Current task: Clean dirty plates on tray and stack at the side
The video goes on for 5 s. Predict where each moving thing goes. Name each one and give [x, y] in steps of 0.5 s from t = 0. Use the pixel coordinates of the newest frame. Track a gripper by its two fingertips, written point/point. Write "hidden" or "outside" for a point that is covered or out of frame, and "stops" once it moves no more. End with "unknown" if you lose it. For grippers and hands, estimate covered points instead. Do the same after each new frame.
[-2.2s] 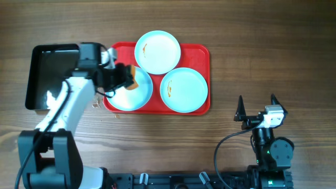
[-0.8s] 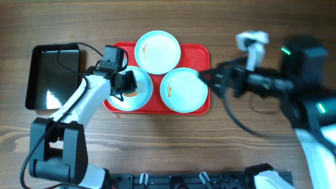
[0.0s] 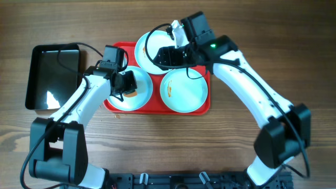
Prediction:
robot's left gripper: [131, 85]/[131, 85] [128, 85]/[128, 85] [127, 86]/[127, 86] [125, 86]/[125, 86] [123, 86]/[123, 86] [123, 88]/[123, 88] [124, 87]/[124, 87] [128, 88]/[129, 88] [129, 89]/[133, 88] [131, 88]/[131, 88] [134, 87]/[134, 87]
robot's right gripper: [154, 62]/[170, 61] [151, 64]/[159, 64] [145, 77]/[154, 76] [149, 78]/[155, 78] [150, 80]/[156, 80] [150, 83]/[152, 83] stops

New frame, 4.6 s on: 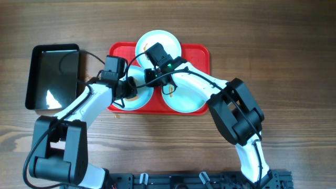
orange sponge: [132, 93] [135, 88] [130, 89] hidden [128, 83] [124, 84] hidden hidden hidden hidden [120, 96]
light blue plate: [131, 88] [131, 88] [130, 87] [129, 86] [129, 86] [129, 86] [129, 86] [132, 84] [136, 83] [142, 81] [155, 73]
robot's left gripper: [131, 88]/[131, 88] [134, 87]/[134, 87] [125, 86]/[125, 86] [107, 85]/[107, 85] [123, 78]/[123, 78] [130, 81]/[130, 81] [110, 85]/[110, 85] [98, 79]/[98, 79] [107, 86]/[107, 86] [117, 89]/[117, 89] [117, 90]/[117, 90]
robot's right gripper: [149, 81]/[153, 80] [149, 81]/[153, 80] [149, 81]/[153, 81] [149, 81]/[153, 81] [149, 81]/[153, 81] [149, 82]/[153, 81] [149, 82]/[153, 81] [150, 83]/[151, 83] [152, 81]/[152, 81] [163, 73]/[164, 73] [178, 66]/[178, 66]

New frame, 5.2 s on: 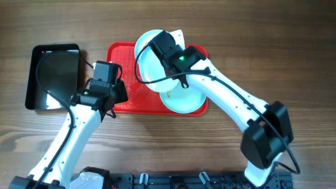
light blue plate: [159, 69] [159, 58] [161, 51] [163, 47] [179, 44] [194, 42] [232, 50] [237, 64] stops
robot's right gripper: [182, 60]/[182, 60] [177, 50]/[178, 50] [178, 45]/[178, 45] [180, 43]/[180, 43] [177, 47]/[178, 47] [212, 47]/[212, 47] [254, 62]/[254, 62] [245, 65]/[255, 74] [188, 61]/[206, 67] [173, 47]/[196, 49] [170, 46]/[188, 50]

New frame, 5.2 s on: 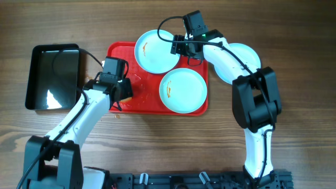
orange sponge: [125, 95] [126, 95] [126, 95] hidden hidden [64, 86] [63, 89] [54, 78] [60, 70] [84, 74] [110, 76]
light blue plate: [158, 51] [157, 51] [149, 54] [128, 68] [129, 81] [127, 87] [124, 89] [124, 89] [125, 89] [126, 88] [134, 81]
robot's left gripper: [123, 89]/[123, 89] [124, 89]/[124, 89] [124, 89]/[124, 89] [118, 85]/[118, 85] [104, 79]/[105, 79] [59, 74]/[59, 74] [51, 86]/[51, 86] [56, 85]/[56, 85] [51, 74]/[51, 74] [84, 74]/[84, 74] [108, 75]/[108, 75]
robot's right gripper: [173, 48]/[188, 51] [177, 53]/[183, 54] [170, 54]/[170, 54] [149, 70]/[149, 70] [153, 81]/[153, 81] [150, 87]/[150, 87] [147, 90]/[147, 90] [147, 90]/[147, 90] [146, 89]/[146, 89] [148, 89]/[148, 89] [158, 79]/[158, 79]

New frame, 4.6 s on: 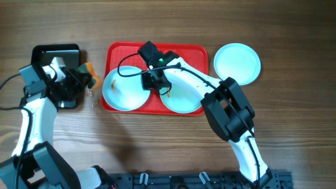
orange sponge: [91, 76] [117, 76] [123, 76] [123, 78] [125, 81] [130, 82] hidden hidden [123, 82] [121, 90] [117, 89]
light blue plate: [126, 88] [138, 78] [137, 78] [136, 80] [131, 84] [131, 84] [131, 84] [130, 84] [130, 84] [130, 82] [131, 71]
robot's left gripper: [91, 76]/[91, 76] [114, 76]/[114, 76] [122, 76]/[122, 76] [123, 77]/[123, 77] [124, 80]/[124, 80] [127, 81]/[127, 81] [120, 80]/[120, 80] [103, 73]/[103, 73] [128, 83]/[128, 83] [110, 87]/[110, 87] [92, 79]/[92, 79]
robot's right gripper: [150, 87]/[150, 87] [160, 77]/[160, 77] [160, 77]/[160, 77] [157, 78]/[158, 78] [153, 81]/[153, 81] stops

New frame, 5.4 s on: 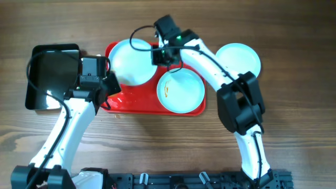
orange sponge: [114, 87] [118, 88] [119, 91] stops
light blue plate: [133, 62] [164, 44] hidden [163, 44] [163, 53] [200, 48] [229, 53] [237, 64] stops
robot's left gripper: [111, 83]/[111, 83] [115, 85]/[115, 85] [116, 88]/[116, 88] [119, 88]/[119, 88] stops
robot's right gripper: [157, 59]/[158, 59] [187, 40]/[187, 39] [172, 40]/[173, 39] [175, 34]/[175, 34] [173, 48]/[173, 48] [228, 48]/[228, 48] [259, 62]/[259, 62] [239, 60]/[260, 72] [189, 78]/[208, 77] [189, 76]/[201, 74] [189, 73]/[200, 68]

